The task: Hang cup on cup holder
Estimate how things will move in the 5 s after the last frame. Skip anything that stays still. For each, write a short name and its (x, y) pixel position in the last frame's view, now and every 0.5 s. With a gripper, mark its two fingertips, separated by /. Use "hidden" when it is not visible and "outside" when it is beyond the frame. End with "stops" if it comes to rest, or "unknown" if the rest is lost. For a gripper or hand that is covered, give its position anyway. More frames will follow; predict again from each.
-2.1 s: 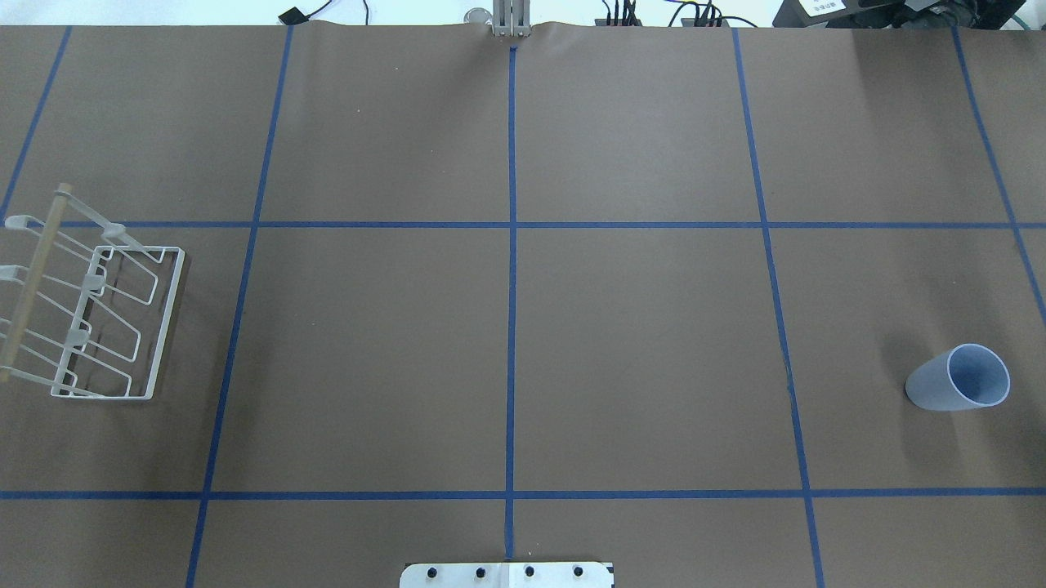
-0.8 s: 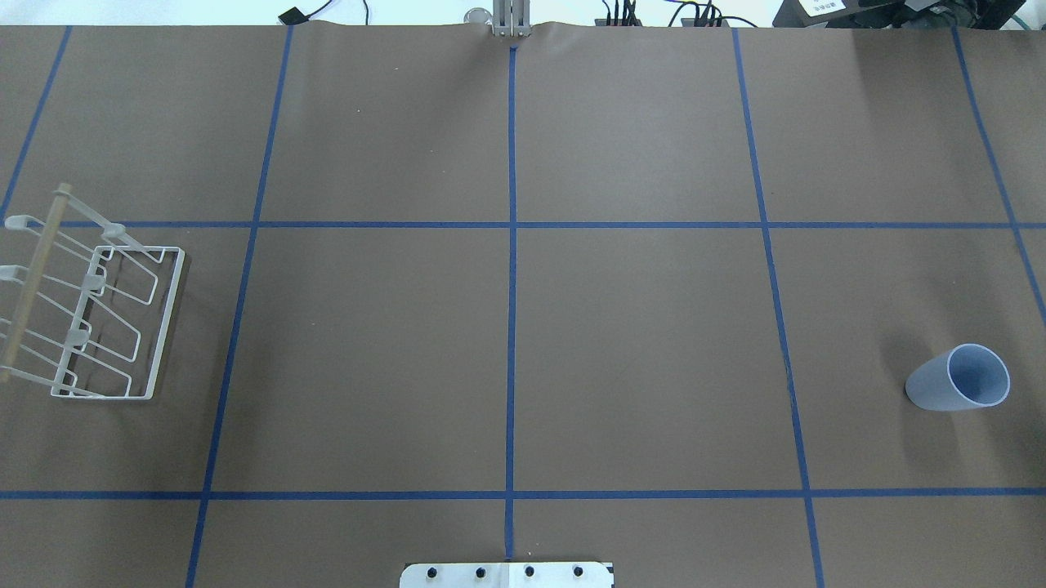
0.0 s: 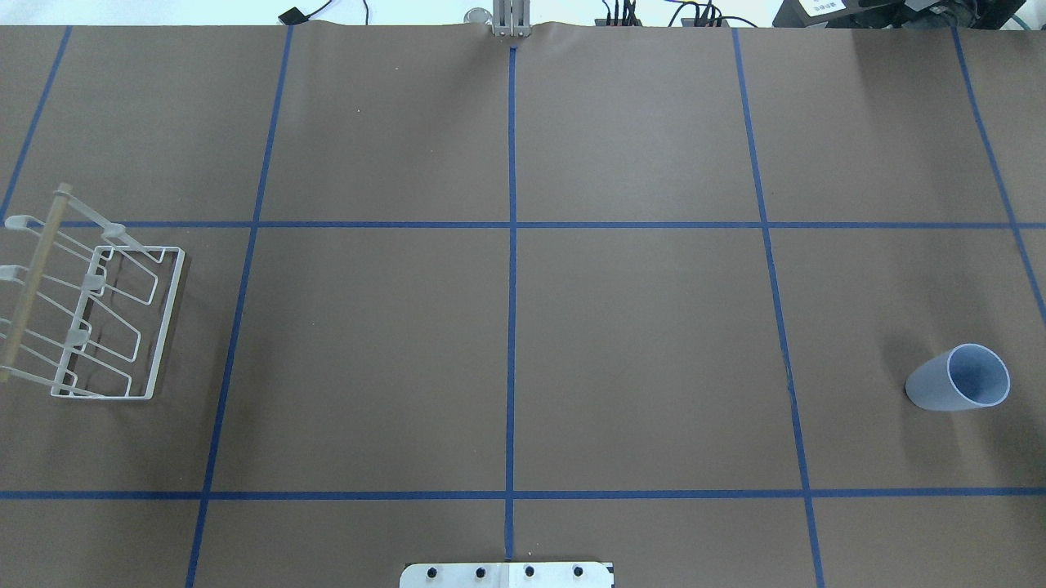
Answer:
light blue cup: (958, 377) (958, 377) (958, 377) (958, 377) (958, 377) (958, 377) (958, 377) (955, 367) (944, 330) (899, 275) (820, 201)
robot's left gripper: outside outside outside outside outside outside outside outside outside outside (64, 151)/(108, 130)
robot's right gripper: outside outside (1041, 356)/outside (999, 366)/outside (980, 377)/(1037, 363) (968, 382)/(1021, 368) (973, 380)/(995, 374) (985, 367)/(987, 366) (972, 333)/(975, 333) (909, 263)/(912, 263) (828, 203)/(830, 205)

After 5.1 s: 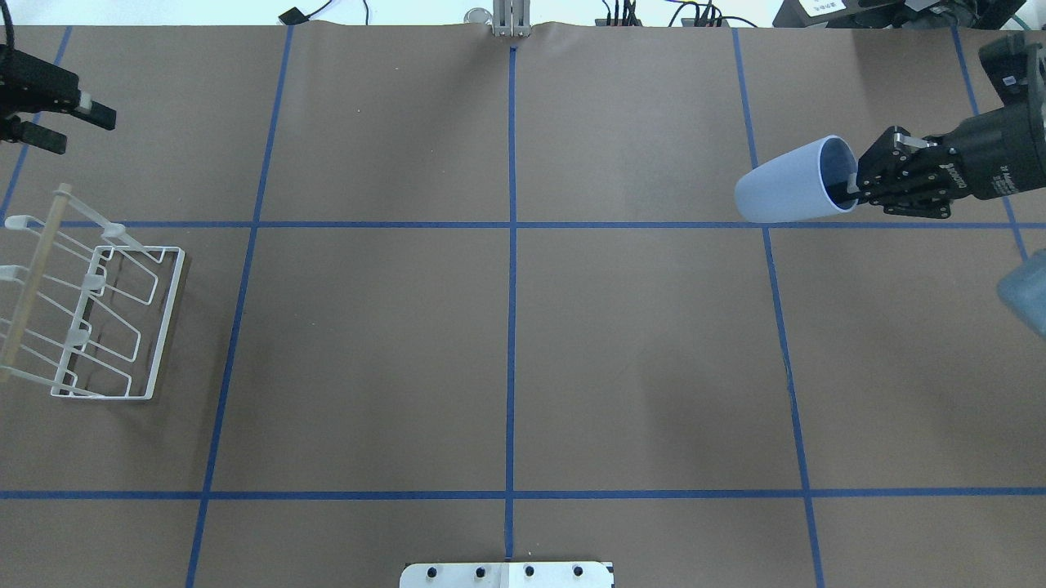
light blue cup: (798, 181) (715, 169) (665, 185) (629, 195) (592, 182) (582, 188) (569, 194) (557, 202) (545, 207) (533, 211) (524, 212)
robot's left gripper: (97, 142)/(140, 121) (204, 153)/(243, 131) (331, 184)/(358, 129) (399, 206)/(426, 136) (418, 220)/(436, 144) (429, 230)/(436, 147) (444, 240)/(442, 149) (454, 232)/(439, 126) (454, 227)/(435, 116) (469, 248)/(453, 139) (474, 259)/(459, 150)
robot's right gripper: (809, 195)/(810, 197) (748, 194)/(749, 197) (692, 216)/(693, 219) (646, 225)/(647, 228) (626, 221)/(626, 226) (613, 230)/(614, 234) (598, 236)/(599, 240) (581, 252)/(581, 256) (574, 252)/(573, 257) (558, 259)/(558, 264) (551, 259)/(551, 264)

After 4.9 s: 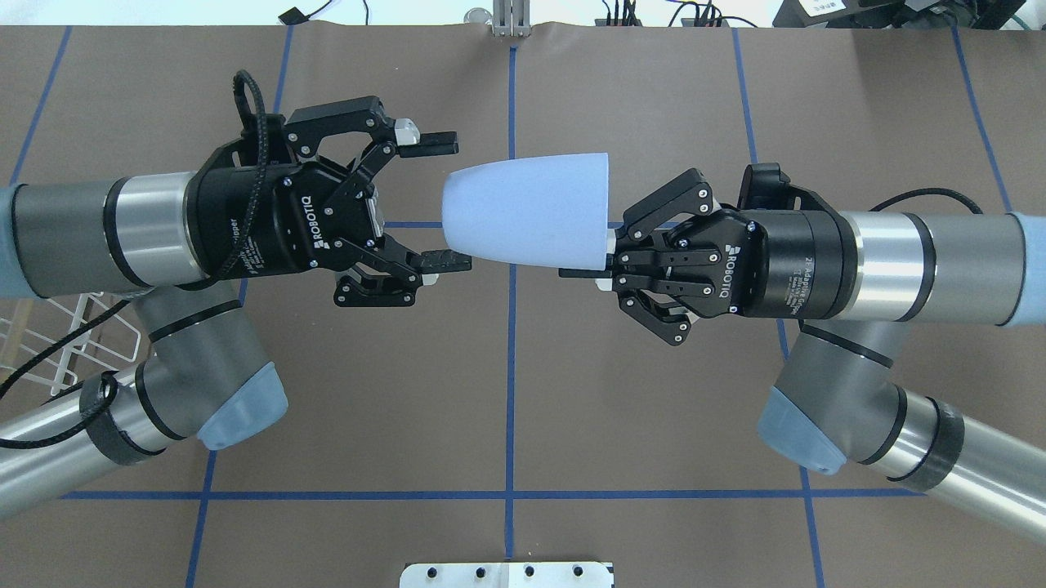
light blue cup: (528, 211) (519, 212) (514, 215) (510, 219) (473, 192) (373, 147) (243, 104) (161, 98) (83, 142) (76, 186) (82, 201)
robot's left gripper: (473, 257)/(459, 149) (476, 263)/(462, 154) (486, 256)/(476, 175) (480, 259)/(470, 177) (453, 238)/(439, 160) (355, 178)/(352, 124) (216, 117)/(232, 78) (134, 96)/(169, 79) (47, 122)/(98, 121) (36, 172)/(89, 175) (46, 185)/(98, 189)
robot's right gripper: (553, 257)/(552, 263) (546, 260)/(546, 265) (543, 256)/(542, 272) (567, 211)/(563, 296) (660, 154)/(646, 251) (775, 120)/(773, 193) (872, 120)/(889, 159) (964, 125)/(1007, 129) (994, 176)/outside (1024, 199)/outside (1028, 202)/outside

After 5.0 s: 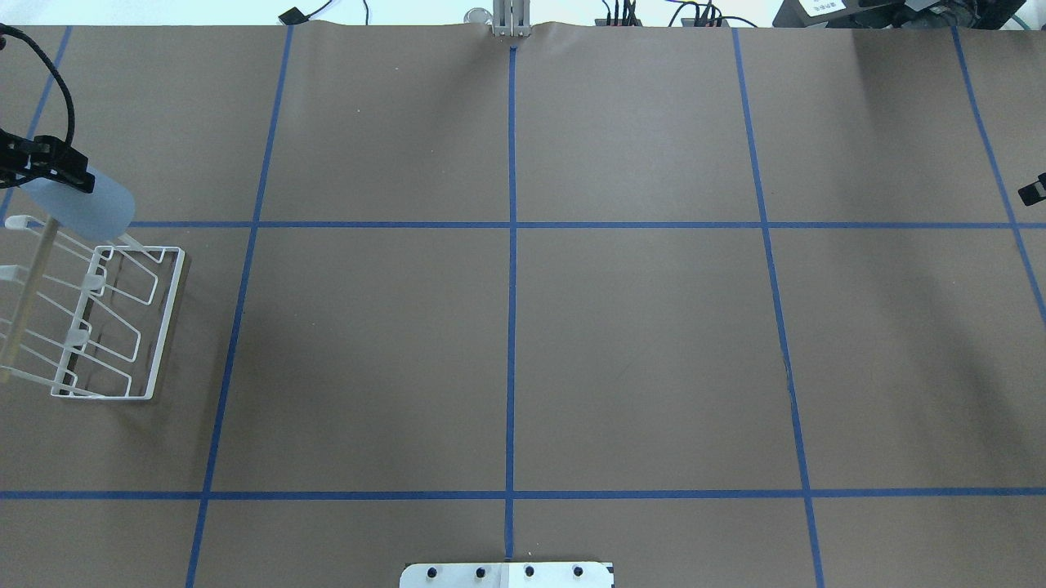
light blue cup: (82, 201) (97, 218) (107, 231) (119, 243) (138, 256) stops
robot's left gripper: (45, 185)/(98, 189) (61, 201)/(113, 205) (74, 215)/(125, 220) (82, 223)/(133, 229) (71, 219)/(139, 227) (8, 182)/(80, 193) outside outside outside outside outside
robot's right gripper: (1028, 202)/outside (1027, 202)/outside (1027, 201)/outside (1026, 200)/outside (1025, 199)/outside (1043, 193)/outside outside outside outside stops

